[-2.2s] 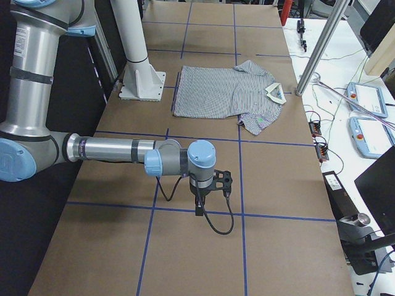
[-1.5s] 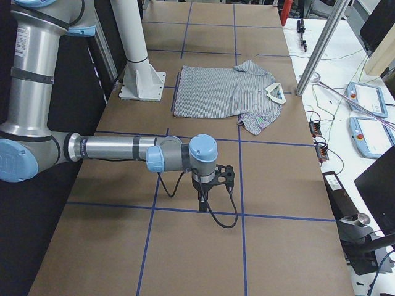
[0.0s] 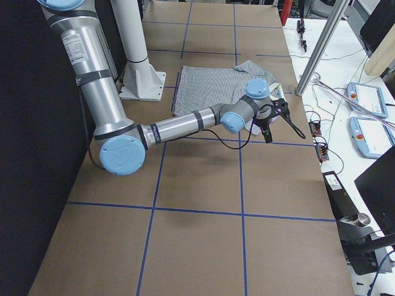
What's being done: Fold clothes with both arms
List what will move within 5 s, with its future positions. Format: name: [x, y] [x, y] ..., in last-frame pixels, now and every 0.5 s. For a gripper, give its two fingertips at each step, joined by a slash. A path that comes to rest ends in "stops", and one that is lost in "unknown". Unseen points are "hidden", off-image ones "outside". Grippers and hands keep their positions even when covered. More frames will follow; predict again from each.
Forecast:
robot's right gripper: [262, 127]/[268, 142] [264, 119]/[265, 129] [256, 127]/[256, 132] [256, 132]/[257, 137] [257, 132]/[257, 137] [256, 133]/[256, 137] [256, 134]/[256, 137] [258, 132]/[258, 132] [259, 117]/[259, 117] [258, 93]/[258, 93] [257, 90]/[256, 90]

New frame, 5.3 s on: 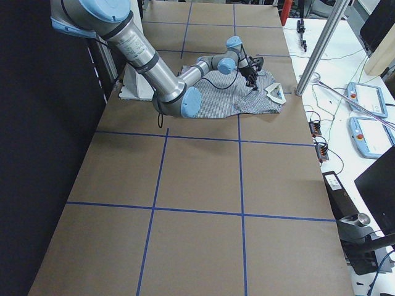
robot's left gripper: outside outside [247, 3]/[240, 7] [250, 17]/[246, 21] [250, 41]/[250, 44] [252, 53]/[252, 56] [251, 59]/[252, 62] [251, 60]/[251, 63] stops
robot's right gripper: [256, 90]/[256, 90] [256, 89]/[256, 93] [260, 88]/[261, 98] [259, 101]/[264, 114] [256, 112]/[262, 125] [255, 113]/[261, 127] stops

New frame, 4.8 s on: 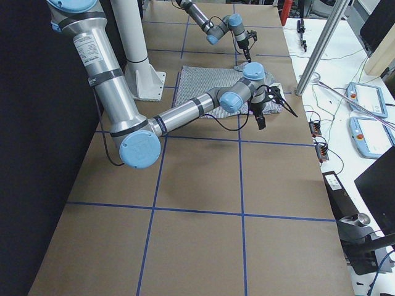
robot's left gripper: [249, 62]/[250, 64] [250, 63]/[250, 63] [252, 63]/[252, 63] [251, 72]/[251, 72] [250, 72]/[251, 76] [244, 64]/[244, 71] [224, 59]/[223, 64] [196, 60]/[195, 65] [184, 63]/[184, 68] [183, 66]/[183, 69] [184, 67]/[183, 71]
robot's right gripper: [255, 115]/[261, 129] [255, 115]/[261, 129] [255, 115]/[261, 128] [255, 114]/[261, 128] [255, 112]/[261, 125] [242, 96]/[245, 110] [210, 91]/[208, 104] [187, 97]/[185, 109] [184, 99]/[181, 111] stops

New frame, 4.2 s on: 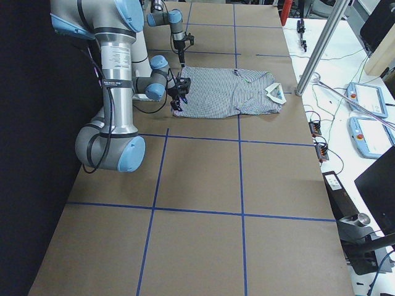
robot's left gripper: [184, 65]/[183, 69] [184, 66]/[183, 70] [184, 68]/[184, 71] [185, 69]/[185, 69] [184, 70]/[184, 70] [184, 70]/[184, 70] [184, 70]/[184, 70] [184, 70]/[184, 70] [183, 67]/[183, 67] [174, 40]/[174, 40] [183, 35]/[183, 35]
robot's right gripper: [184, 99]/[181, 111] [185, 99]/[182, 111] [185, 99]/[182, 111] [184, 101]/[182, 112] [179, 109]/[176, 117] [176, 111]/[174, 117] [177, 112]/[175, 118] [178, 114]/[178, 115] [180, 107]/[180, 107] [172, 83]/[172, 83] [179, 74]/[179, 75]

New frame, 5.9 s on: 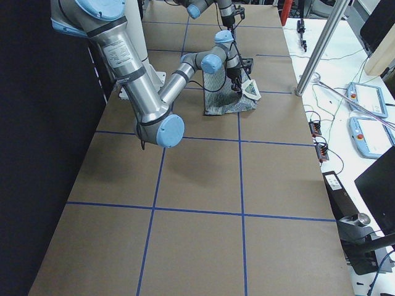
robot's left gripper: [233, 44]/[233, 44] [245, 58]/[245, 58] [244, 65]/[244, 65] [242, 66]/[242, 66] [242, 66]/[242, 67] [240, 60]/[239, 65] [230, 53]/[228, 59] [214, 62]/[214, 66] [210, 68]/[210, 68] stops
robot's right gripper: [240, 93]/[240, 94] [251, 102]/[251, 103] [252, 110]/[252, 110] [256, 112]/[256, 112] [257, 113]/[257, 114] [257, 108]/[257, 115] [250, 105]/[252, 116] stops

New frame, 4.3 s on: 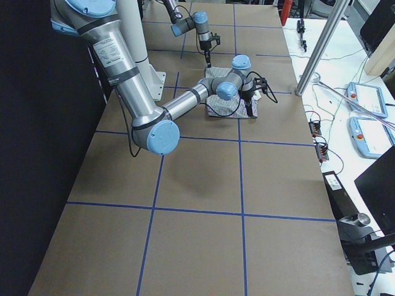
striped polo shirt: [231, 92] [231, 92] [231, 92] [231, 92] [231, 89] [238, 82] [245, 74] stops
robot's left gripper: [210, 67]/[210, 69] [209, 67]/[209, 69] [207, 69]/[207, 71] [207, 70]/[207, 71] [217, 64]/[217, 64] [244, 53]/[244, 53] [261, 54]/[261, 54] [262, 49]/[261, 53] [261, 45]/[258, 52] stops
robot's right gripper: [248, 104]/[250, 116] [248, 104]/[250, 117] [248, 105]/[250, 117] [248, 105]/[250, 117] [248, 105]/[250, 117] [248, 105]/[250, 117] [248, 105]/[250, 117] [247, 99]/[247, 111] [252, 88]/[248, 96] [252, 87]/[248, 93] [251, 87]/[248, 93]

